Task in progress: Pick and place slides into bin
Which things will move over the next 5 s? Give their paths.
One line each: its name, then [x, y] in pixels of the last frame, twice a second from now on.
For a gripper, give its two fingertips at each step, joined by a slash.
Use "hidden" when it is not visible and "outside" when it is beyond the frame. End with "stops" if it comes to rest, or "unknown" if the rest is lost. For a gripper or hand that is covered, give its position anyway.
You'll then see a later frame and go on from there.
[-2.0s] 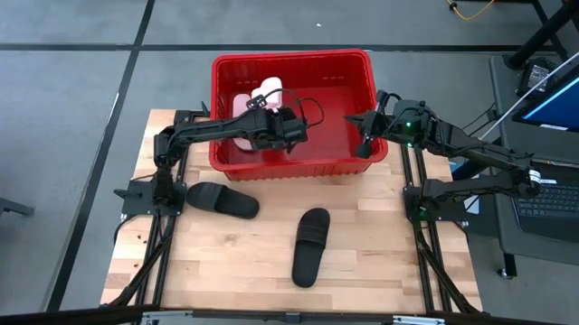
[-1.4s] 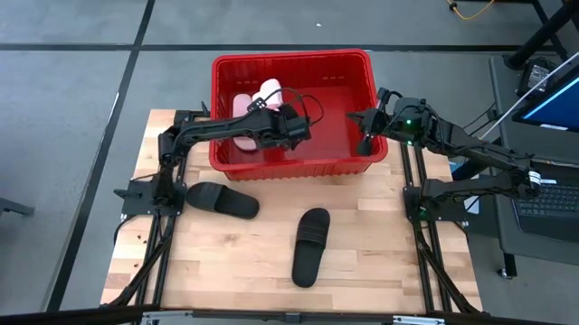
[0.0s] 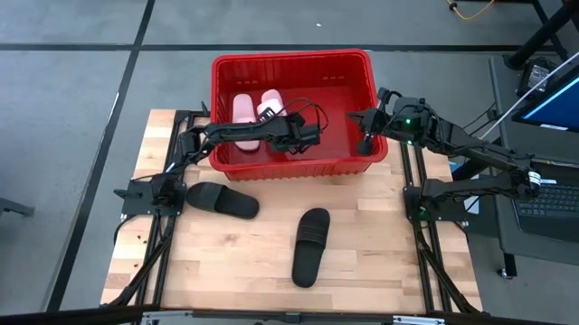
robot's left gripper: [280, 124]/[281, 125] [278, 128]/[279, 129] [280, 131]/[281, 132] [279, 132]/[282, 135] [285, 134]/[289, 139] [281, 134]/[285, 141] [282, 123]/[286, 131] [268, 121]/[271, 130] [251, 119]/[255, 129] [227, 148]/[231, 156] [199, 164]/[204, 170]

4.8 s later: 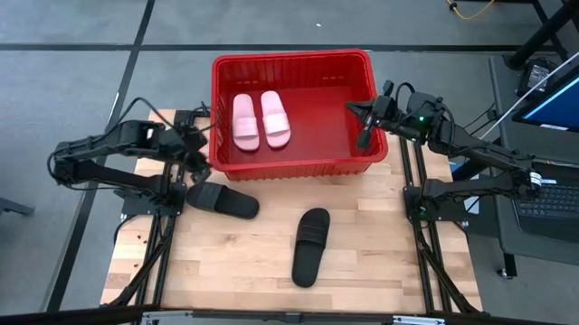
robot's left gripper: [210, 158]/[214, 166] [197, 176]/[203, 181] [197, 183]/[202, 188] [198, 184]/[204, 188] [208, 182]/[214, 187] [217, 182]/[222, 187] [216, 183]/[221, 189] [201, 185]/[208, 191] [208, 193]/[214, 199] [217, 194]/[223, 201] [214, 196]/[221, 202]
robot's right gripper: [344, 104]/[344, 103] [332, 115]/[332, 114] [322, 115]/[322, 115] [322, 115]/[322, 115] [322, 115]/[322, 114] [322, 115]/[322, 114] [322, 116]/[322, 116] [322, 116]/[322, 116] [322, 116]/[322, 116] [322, 117]/[322, 116] [323, 121]/[324, 121]

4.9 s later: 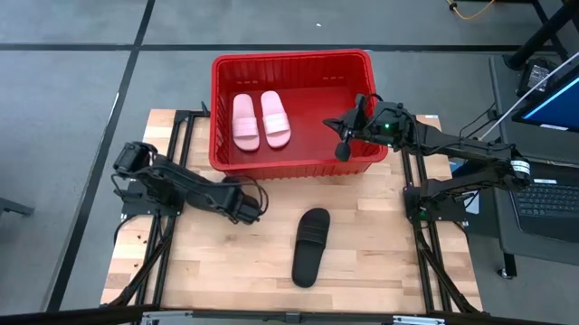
black slide sandal: [223, 200] [223, 200] [222, 203] [234, 217] [248, 219] [259, 209] [273, 200] [285, 192] [285, 184] [278, 180] [271, 177]
robot's left gripper: [215, 197]/[222, 203] [212, 193]/[219, 198] [214, 197]/[215, 197] [221, 209]/[221, 209] [240, 211]/[240, 211] [253, 192]/[253, 193] [275, 188]/[275, 188] [291, 175]/[291, 175] [297, 165]/[297, 165] [288, 166]/[288, 166] [280, 167]/[279, 167]
robot's right gripper: [323, 121]/[324, 121] [322, 124]/[322, 124] [322, 125]/[322, 124] [320, 130]/[321, 130] [327, 142]/[327, 141] [339, 149]/[339, 149] [336, 153]/[336, 152] [340, 157]/[340, 156] [339, 162]/[339, 162] [337, 153]/[336, 152] [333, 172]/[327, 162]

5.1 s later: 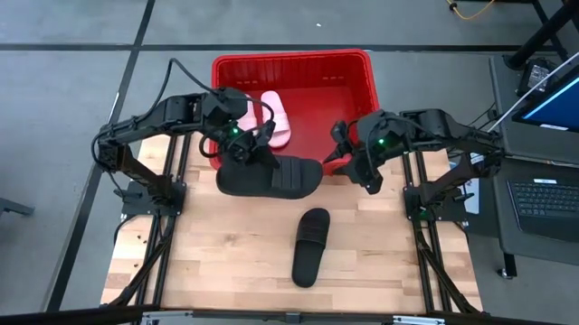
black slide sandal: [270, 176] [265, 181] [266, 180] [266, 177] [266, 175] [271, 171] [279, 165] [289, 122] [299, 103] [306, 105] [306, 107]
robot's left gripper: [278, 167]/[278, 167] [275, 170]/[275, 170] [275, 170]/[275, 170] [274, 174]/[274, 174] [281, 168]/[279, 170] [286, 154]/[282, 159] [277, 139]/[274, 144] [259, 116]/[258, 122] [254, 124]/[253, 131] [253, 133]/[252, 138] [252, 136]/[251, 140]
robot's right gripper: [332, 174]/[325, 164] [320, 180]/[312, 171] [319, 191]/[311, 182] [317, 184]/[311, 177] [315, 182]/[314, 180] [320, 180]/[319, 177] [324, 177]/[323, 174] [320, 146]/[320, 143] [320, 124]/[320, 122] [324, 121]/[325, 119] [321, 119]/[321, 117]

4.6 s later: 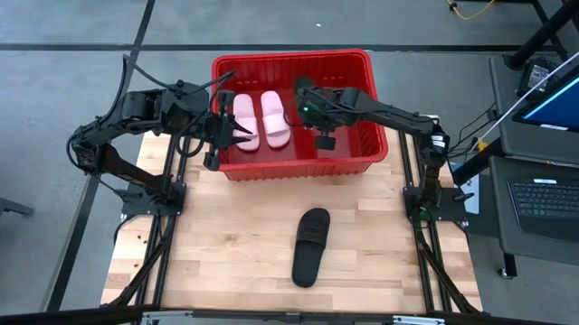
robot's right gripper: [324, 122]/[324, 119] [321, 119]/[321, 116] [317, 122]/[317, 120] [319, 125]/[319, 123] [316, 123]/[316, 121] [315, 127]/[315, 125] [315, 131]/[315, 130] [315, 132]/[315, 129] [313, 134]/[313, 131] stops

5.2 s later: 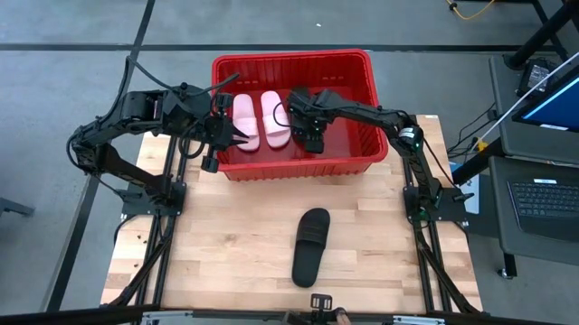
robot's left gripper: [249, 138]/[249, 141] [249, 139]/[248, 142] [247, 140]/[246, 143] [254, 159]/[254, 159] [269, 164]/[269, 164] [301, 178]/[301, 178] [320, 205]/[320, 206] [331, 211]/[332, 215] [326, 223]/[326, 231] [326, 239]/[326, 246] [313, 245]/[313, 252]
robot's right gripper: [315, 138]/[316, 130] [318, 133]/[319, 125] [319, 124]/[319, 123] [319, 131]/[319, 131] [322, 141]/[322, 141] [353, 159]/[353, 159] [369, 164]/[369, 164] [373, 175]/[373, 174] stops

